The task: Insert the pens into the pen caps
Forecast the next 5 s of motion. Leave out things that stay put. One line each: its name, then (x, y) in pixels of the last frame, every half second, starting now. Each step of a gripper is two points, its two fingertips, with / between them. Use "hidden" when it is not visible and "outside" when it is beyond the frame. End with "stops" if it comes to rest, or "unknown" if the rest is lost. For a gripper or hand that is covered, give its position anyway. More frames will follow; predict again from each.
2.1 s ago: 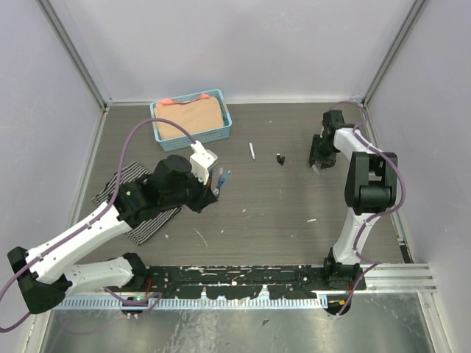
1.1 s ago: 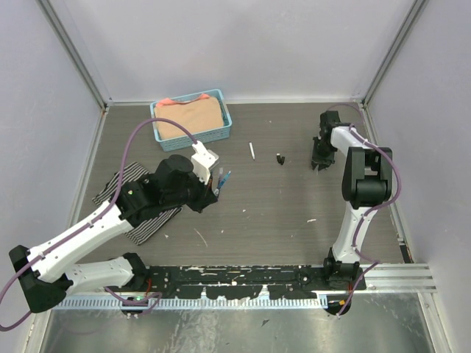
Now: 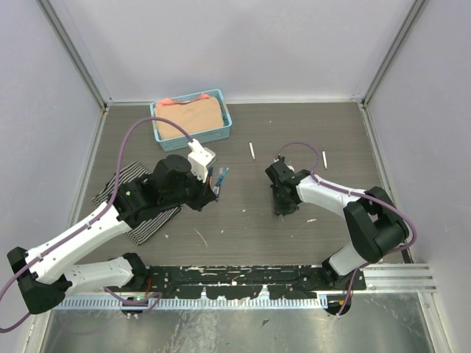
blue pen: (220, 182) (219, 180) (222, 180) (225, 179) (234, 180) (249, 183) (252, 184) stops
clear pen cap: (281, 215) (281, 216) (277, 202) (273, 187) (273, 173) (277, 163) (273, 163) (270, 163) (268, 164) stops
robot's left gripper: (214, 195)/(214, 195) (213, 194)/(213, 194) (213, 193)/(213, 193) (216, 191)/(216, 191) (233, 195)/(233, 195) (246, 197)/(246, 197) (251, 199)/(251, 199) stops
robot's right gripper: (279, 213)/(283, 213) (278, 213)/(286, 213) (279, 212)/(283, 212) (274, 194)/(277, 194) (274, 163)/(277, 164) (281, 154)/(282, 156) (277, 153)/(278, 154) (272, 155)/(274, 156) (271, 156)/(273, 157) stops

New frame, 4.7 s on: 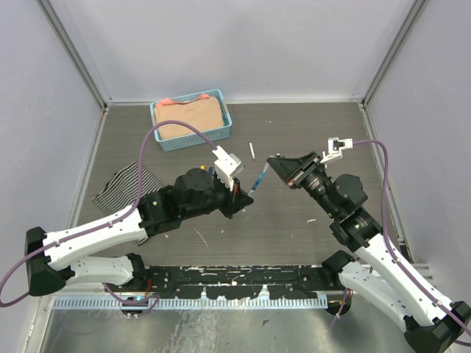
blue pen: (256, 185) (255, 184) (255, 183) (255, 182) (256, 178) (256, 175) (255, 176) (255, 179) (257, 180) (260, 182) (261, 188)
clear pen cap: (266, 166) (265, 167) (264, 167) (263, 166) (264, 160) (265, 155) (264, 157) (263, 161) (266, 162) (271, 166) (270, 174)
robot's left gripper: (251, 198)/(251, 198) (251, 197)/(251, 197) (251, 197)/(251, 197) (251, 195)/(251, 195) (253, 192)/(253, 192) (252, 188)/(252, 188) (253, 189)/(253, 189) (253, 190)/(253, 190) (254, 191)/(254, 191) (257, 189)/(257, 189) (256, 198)/(256, 198)
robot's right gripper: (269, 158)/(271, 159) (268, 159)/(269, 160) (265, 161)/(267, 161) (265, 161)/(266, 161) (265, 159)/(267, 159) (270, 158)/(280, 156) (265, 145)/(275, 145) (262, 149)/(267, 150) (263, 151)/(266, 152) (270, 153)/(273, 153) (266, 165)/(269, 166)

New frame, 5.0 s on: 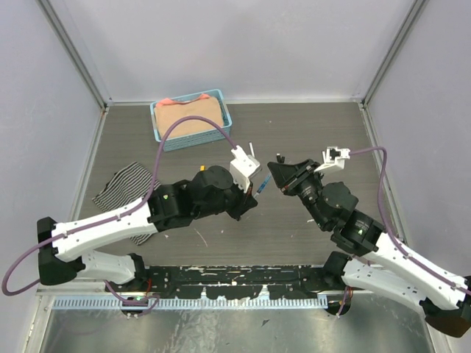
blue pen: (261, 189) (261, 189) (256, 183) (252, 183) (252, 182) (252, 184) (251, 187) (245, 195) (242, 192) (238, 189) (233, 193)
clear pen cap: (270, 175) (270, 175) hidden (262, 164) (261, 164) (259, 168) hidden hidden hidden hidden (238, 178)
robot's left gripper: (256, 198)/(256, 198) (255, 200)/(255, 200) (255, 193)/(255, 193) (250, 198)/(250, 198) (249, 197)/(249, 197) (249, 197)/(249, 197) (249, 197)/(249, 197) (245, 205)/(245, 205) (244, 202)/(244, 202) (237, 204)/(237, 204) (229, 206)/(229, 206)
robot's right gripper: (266, 166)/(269, 167) (267, 166)/(270, 167) (258, 156)/(277, 156) (260, 139)/(281, 141) (257, 149)/(273, 150) (254, 157)/(263, 157) (254, 160)/(256, 160) (244, 173)/(248, 173) (242, 174)/(249, 175) (252, 142)/(273, 142) (277, 132)/(296, 137)

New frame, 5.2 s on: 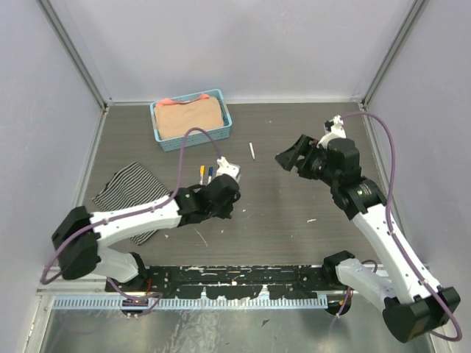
robot's left gripper: (230, 206)/(230, 206) (230, 196)/(230, 196) (226, 194)/(226, 194) (226, 195)/(226, 195) (227, 193)/(229, 194) (224, 192)/(232, 193) (226, 175)/(238, 178) (204, 177)/(219, 182) (182, 181)/(198, 187) (167, 181)/(183, 185) (165, 182)/(182, 186)
robot's right gripper: (278, 156)/(295, 162) (287, 176)/(304, 181) (286, 180)/(304, 186) (285, 181)/(302, 187) (285, 182)/(302, 188) (284, 182)/(302, 188) (288, 184)/(307, 191) (283, 180)/(303, 184) (256, 157)/(273, 158) (249, 148)/(260, 147) (249, 151)/(256, 150)

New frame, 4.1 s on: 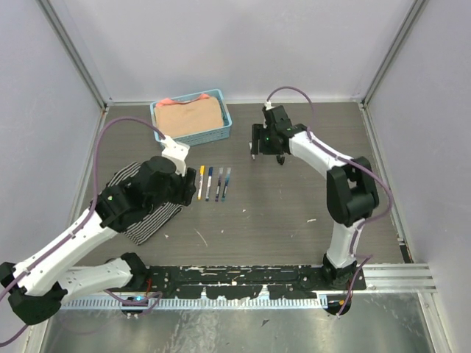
white pen: (252, 151) (252, 151) (252, 151) (252, 151) (252, 177) (249, 202) (244, 222) hidden (241, 219) stops
robot's left gripper: (178, 181)/(195, 188) (164, 180)/(181, 184) (165, 183)/(182, 186) (165, 182)/(182, 186) (166, 182)/(183, 186) (160, 178)/(179, 181) (160, 178)/(179, 181) (161, 177)/(180, 180) (171, 179)/(190, 182) (201, 184)/(221, 192) (232, 186)/(244, 208)
robot's right gripper: (253, 152)/(268, 152) (248, 148)/(259, 147) (249, 152)/(255, 151) (252, 152)/(254, 152) (261, 167)/(263, 167) (247, 212)/(248, 211) (240, 222)/(242, 220) (242, 226)/(249, 219) (247, 227)/(255, 221) (257, 202)/(269, 199) (303, 186)/(315, 188)

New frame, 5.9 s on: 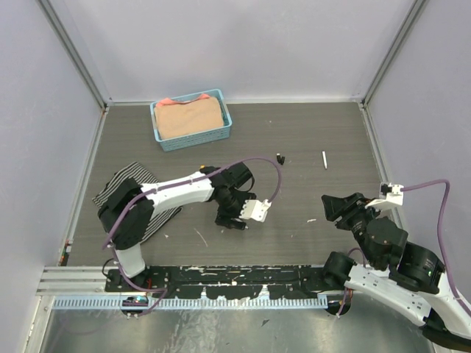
white pen: (241, 219) (241, 219) (241, 219) (245, 213) (245, 192) (226, 184) (228, 189) stops
robot's left gripper: (238, 210)/(231, 228) (238, 213)/(234, 224) (238, 215)/(236, 219) (238, 216)/(238, 216) (239, 195)/(239, 195) (222, 191)/(222, 191) (227, 194)/(227, 194) (230, 196)/(230, 196) (231, 196)/(231, 196) (228, 194)/(234, 199) (232, 198)/(232, 198)
robot's right gripper: (322, 195)/(333, 198) (323, 196)/(334, 199) (323, 196)/(334, 199) (323, 195)/(335, 199) (302, 183)/(315, 185) (269, 163)/(282, 165) (237, 183)/(249, 182) (233, 180)/(242, 181) (233, 180)/(235, 180) stops

